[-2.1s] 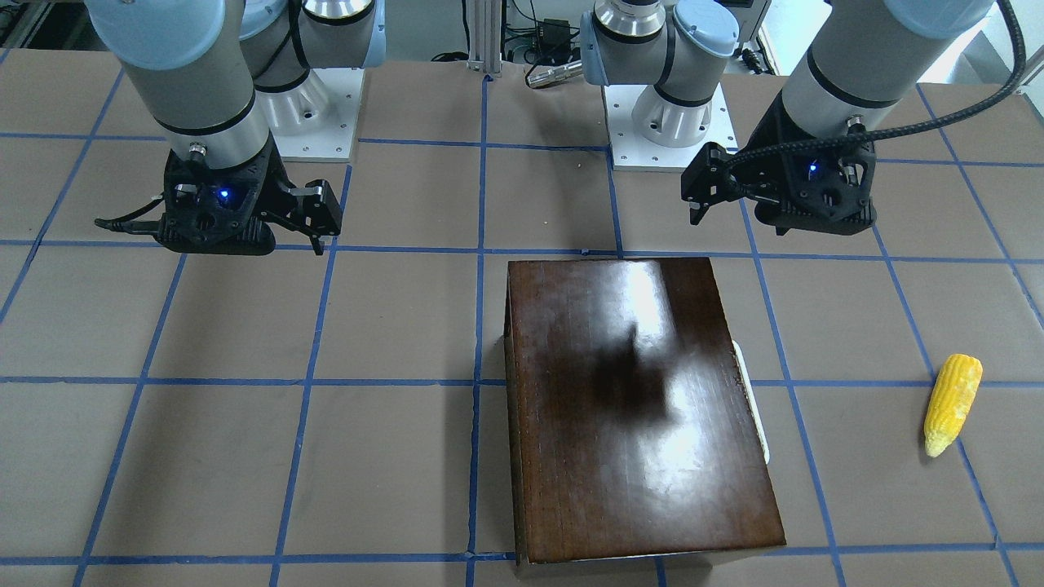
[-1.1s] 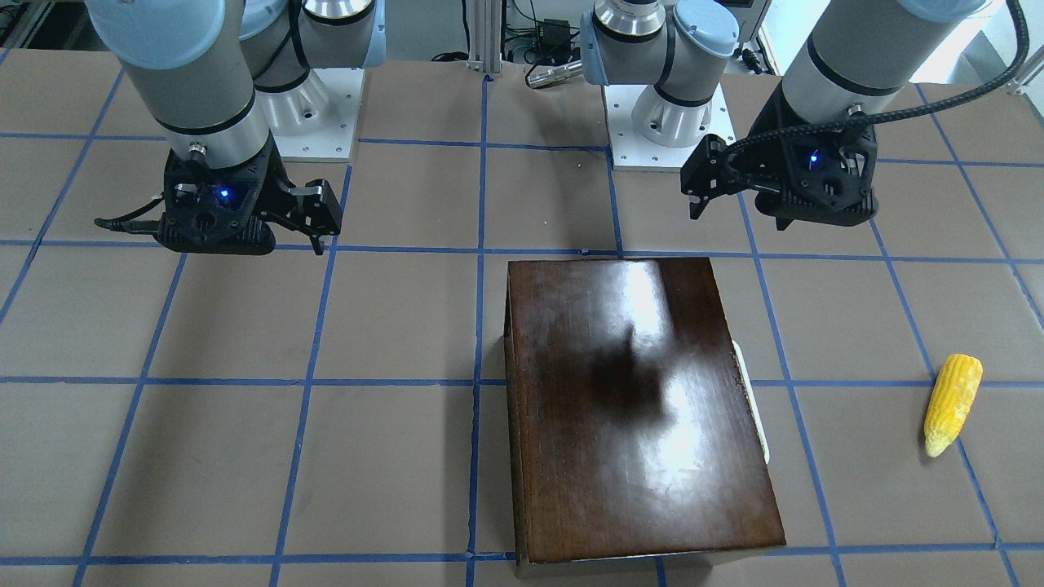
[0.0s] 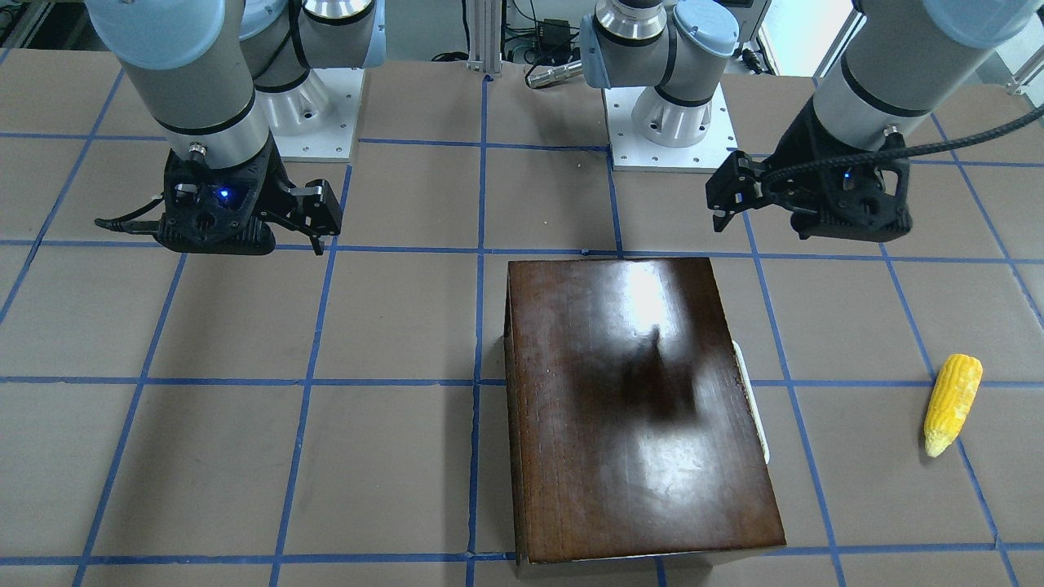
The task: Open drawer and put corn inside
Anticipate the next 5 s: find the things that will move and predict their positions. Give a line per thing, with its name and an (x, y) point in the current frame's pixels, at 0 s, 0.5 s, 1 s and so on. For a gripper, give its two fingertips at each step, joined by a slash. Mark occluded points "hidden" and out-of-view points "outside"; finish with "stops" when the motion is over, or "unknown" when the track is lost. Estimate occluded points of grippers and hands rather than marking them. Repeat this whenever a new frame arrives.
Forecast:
robot's left gripper: (794, 235)/(717, 227) (874, 275)/(800, 268) (881, 334)/(814, 319) (845, 366)/(786, 351) (815, 388)/(761, 373) (801, 400)/(750, 385) (791, 408)/(743, 394) (783, 413)/(735, 399) (781, 418)/(734, 404) (791, 421)/(743, 406) (810, 419)/(759, 404)

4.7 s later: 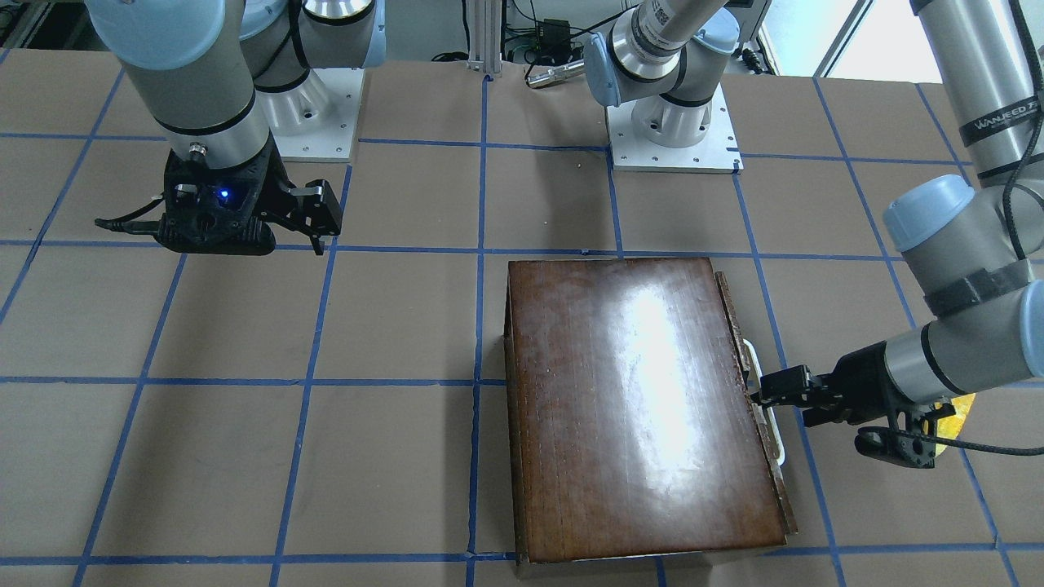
wooden drawer with white handle: (649, 404) (660, 404) (670, 404) (683, 404) (696, 403) (708, 402) (719, 401) (725, 401) stops
robot's left gripper: (797, 420)/(747, 406) (817, 419)/(766, 405) (830, 420)/(778, 406) (843, 419)/(791, 404) (856, 417)/(804, 401) (865, 414)/(813, 398) (876, 412)/(823, 395) (887, 409)/(833, 391) (935, 393)/(878, 374) (1004, 376)/(945, 346) (1008, 385)/(949, 352)

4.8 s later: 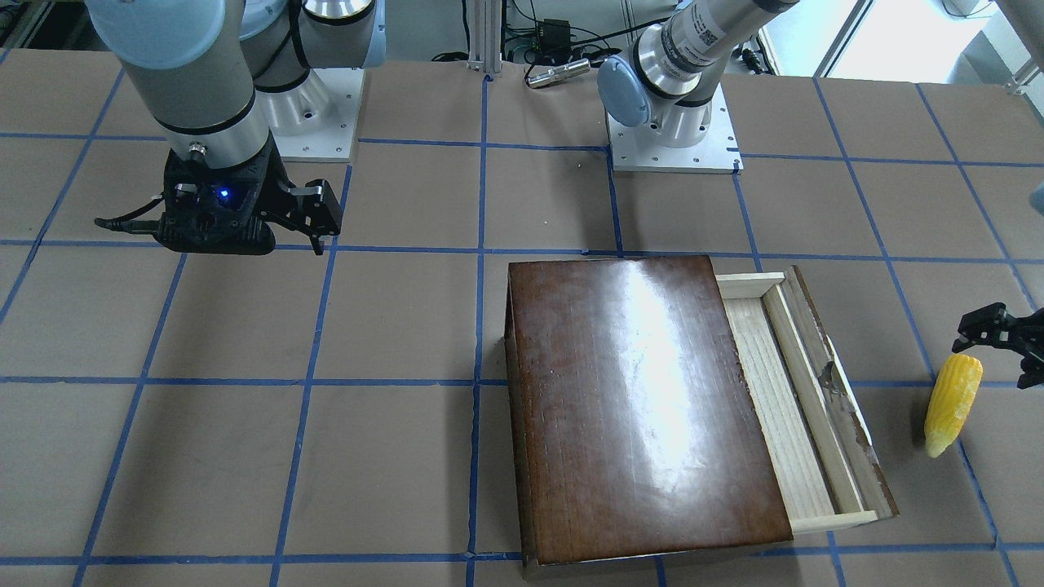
yellow corn cob: (951, 403) (951, 403) (952, 403) (964, 403) (977, 403) (988, 402) (977, 392) (942, 386) (867, 388) (803, 391) (794, 401)
robot's left gripper: (1015, 382)/(955, 349) (993, 386)/(937, 351) (981, 392)/(930, 357) (965, 392)/(931, 368) (977, 390)/(951, 373) (995, 378)/(967, 363) (998, 351)/(974, 342) (930, 344)/(906, 338) (836, 346)/(814, 341) (793, 345)/(772, 341) (777, 355)/(757, 352)

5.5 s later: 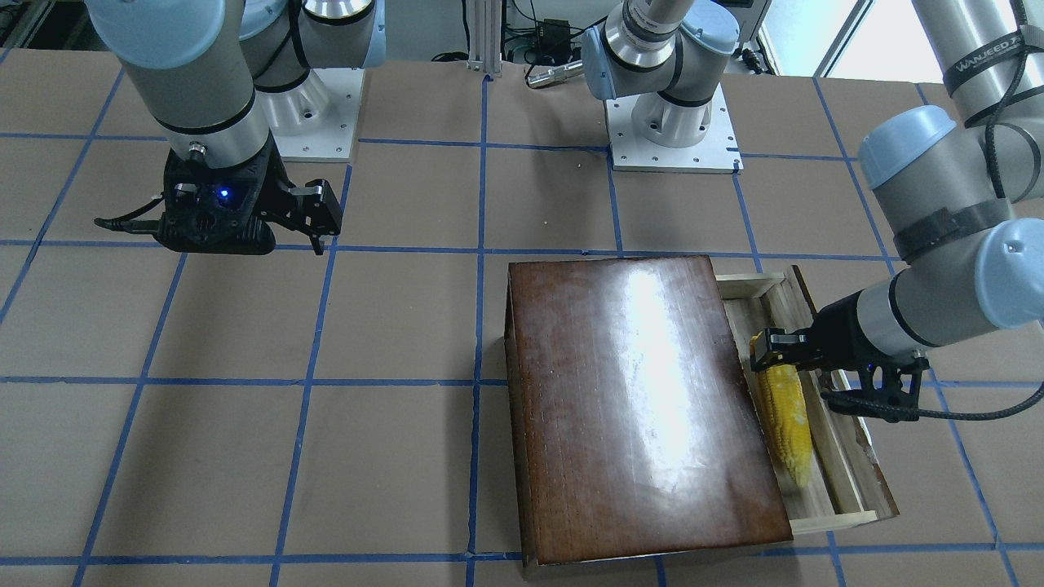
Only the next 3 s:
robot's left gripper: (775, 367)/(752, 364) (805, 363)/(745, 356) (829, 337)/(763, 328) (803, 298)/(728, 288) (729, 269)/(653, 255) (726, 247)/(652, 234) (741, 246)/(667, 235)

